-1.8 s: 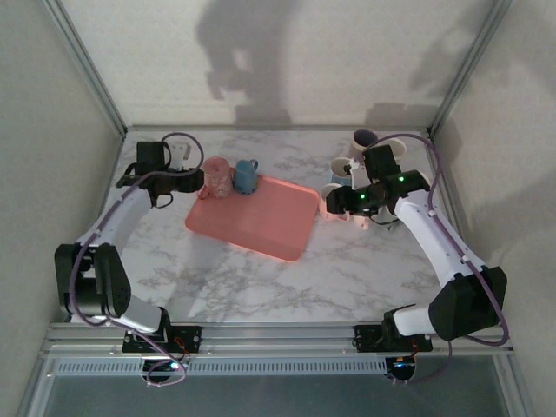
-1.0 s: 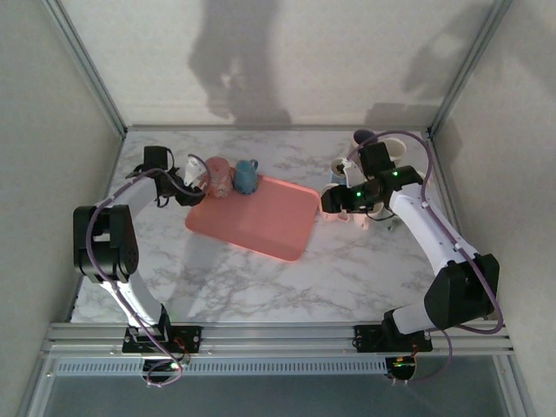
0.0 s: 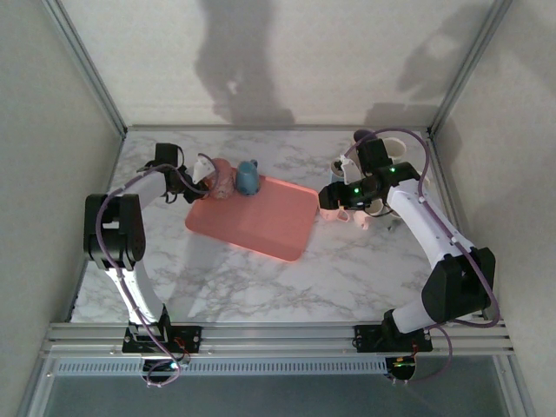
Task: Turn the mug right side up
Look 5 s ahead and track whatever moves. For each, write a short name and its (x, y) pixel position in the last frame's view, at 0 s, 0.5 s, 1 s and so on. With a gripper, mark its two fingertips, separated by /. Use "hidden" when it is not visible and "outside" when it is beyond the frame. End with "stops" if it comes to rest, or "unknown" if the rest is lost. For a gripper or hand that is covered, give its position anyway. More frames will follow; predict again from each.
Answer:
pink patterned mug: (221, 179) (227, 162) (240, 153) (259, 148) (272, 147) (288, 171) (311, 210) (325, 237) stops
robot's left gripper: (205, 185)/(207, 188) (212, 177)/(215, 178) (226, 168)/(228, 167) (261, 169)/(263, 167) (273, 170)/(274, 168) (269, 175)/(277, 170) (229, 171)/(241, 176) (235, 178)/(249, 186) (239, 174)/(253, 183) (241, 165)/(255, 174) (240, 163)/(254, 172)
robot's right gripper: (321, 204)/(336, 205) (316, 203)/(331, 204) (298, 197)/(304, 204) (275, 179)/(276, 185) (277, 174)/(278, 179) (282, 180)/(284, 182) (326, 220)/(330, 218) (347, 253)/(350, 249) (347, 247)/(349, 242) (344, 247)/(347, 240) (340, 242)/(353, 223)

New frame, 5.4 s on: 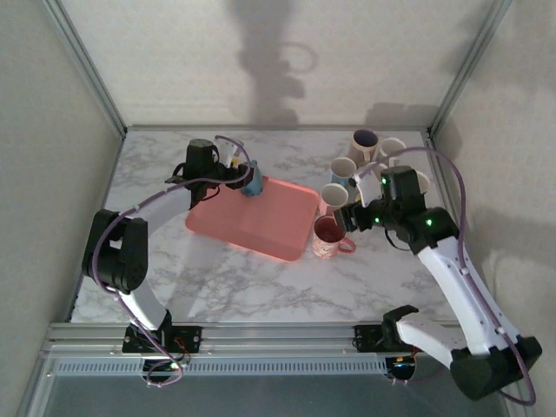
blue mug with flower: (251, 178) (251, 178) (251, 179) (250, 180) (250, 181) (251, 181) (253, 183) (252, 201) (249, 212) stops
robot's left gripper: (237, 162)/(252, 169) (240, 158)/(256, 161) (248, 159)/(266, 161) (245, 160)/(264, 163) (242, 161)/(264, 164) (237, 167)/(260, 169) (241, 169)/(261, 171) (245, 185)/(260, 194) (244, 184)/(257, 203) (255, 168)/(267, 168) (272, 207)/(272, 207)
robot's right gripper: (337, 213)/(356, 203) (335, 204)/(355, 204) (339, 200)/(360, 201) (340, 198)/(360, 200) (340, 199)/(360, 201) (341, 199)/(360, 202) stops

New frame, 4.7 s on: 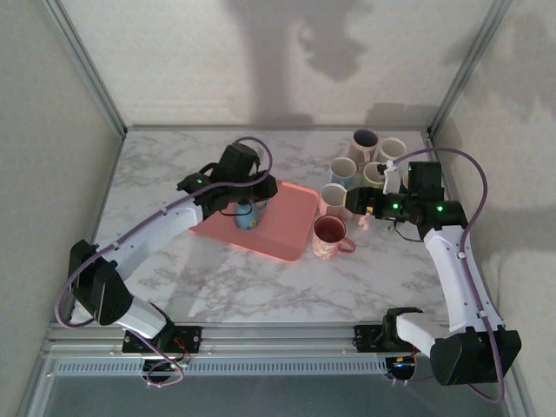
blue mug with flower: (248, 212) (248, 212) (236, 206) hidden hidden (235, 200) (234, 199) (232, 195) (233, 191) (241, 173) (257, 152)
robot's left gripper: (271, 187)/(274, 186) (269, 214)/(269, 214) (234, 214)/(234, 214) (229, 196)/(235, 193) (230, 206)/(241, 200) (231, 203)/(241, 198) (229, 202)/(239, 198) (230, 201)/(233, 199) (234, 198)/(237, 196) (243, 175)/(246, 173) (257, 153)/(259, 151)
robot's right gripper: (345, 200)/(363, 203) (344, 202)/(362, 206) (344, 202)/(361, 207) (344, 203)/(361, 208) (343, 203)/(360, 208) (343, 203)/(360, 208) (343, 202)/(359, 208) (343, 202)/(359, 208) (341, 202)/(356, 209) (339, 201)/(352, 210) (337, 195)/(347, 206)

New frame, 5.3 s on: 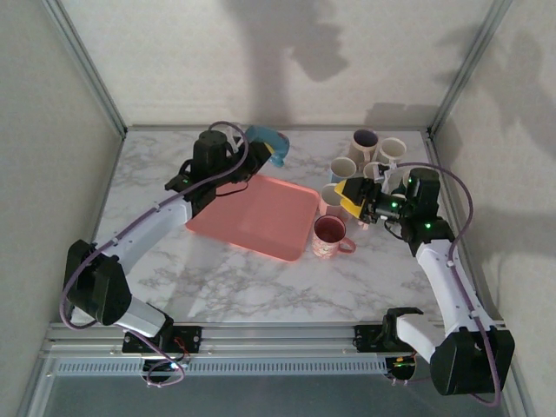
blue mug with flower: (268, 143) (282, 136) (291, 137) (300, 138) (302, 138) (304, 142) (303, 146) (335, 162) (368, 178) (408, 194) hidden
robot's left gripper: (270, 153)/(272, 151) (284, 145)/(285, 144) (301, 151)/(302, 150) (303, 152)/(304, 150) (304, 152)/(304, 150) (303, 156)/(306, 149) (287, 168)/(298, 160) (232, 164)/(249, 165) (217, 188)/(238, 196) stops
robot's right gripper: (336, 189)/(341, 201) (326, 175)/(325, 188) (319, 159)/(315, 171) (315, 154)/(311, 163) (312, 156)/(311, 157) (312, 158)/(311, 159) (312, 163)/(312, 164) (325, 171)/(325, 171) (350, 188)/(352, 189) (409, 204)/(412, 205) (424, 217)/(426, 218)

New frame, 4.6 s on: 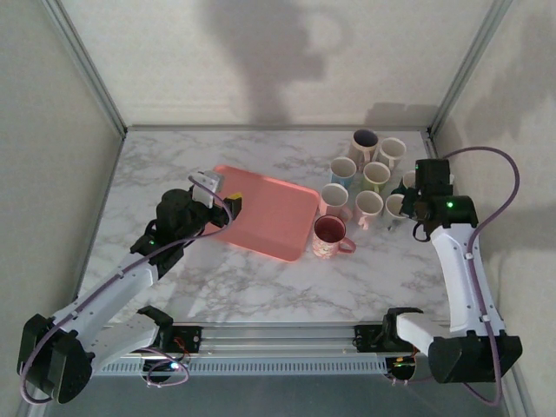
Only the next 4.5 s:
blue mug with flower: (422, 198) hidden hidden hidden hidden hidden (425, 216) stops
robot's left gripper: (218, 184)/(238, 193) (219, 185)/(240, 195) (220, 186)/(241, 196) (221, 187)/(241, 196) (221, 186)/(241, 196) (220, 187)/(241, 196) (183, 175)/(214, 176) (142, 195)/(172, 187) (151, 202)/(180, 196) (150, 200)/(179, 194)
robot's right gripper: (419, 206)/(421, 207) (423, 218)/(425, 219) (420, 225)/(422, 226) (417, 224)/(422, 226) (417, 224)/(427, 229) (405, 212)/(422, 219) (386, 178)/(416, 186) (371, 174)/(400, 178) (373, 167)/(403, 171) (368, 183)/(398, 185)

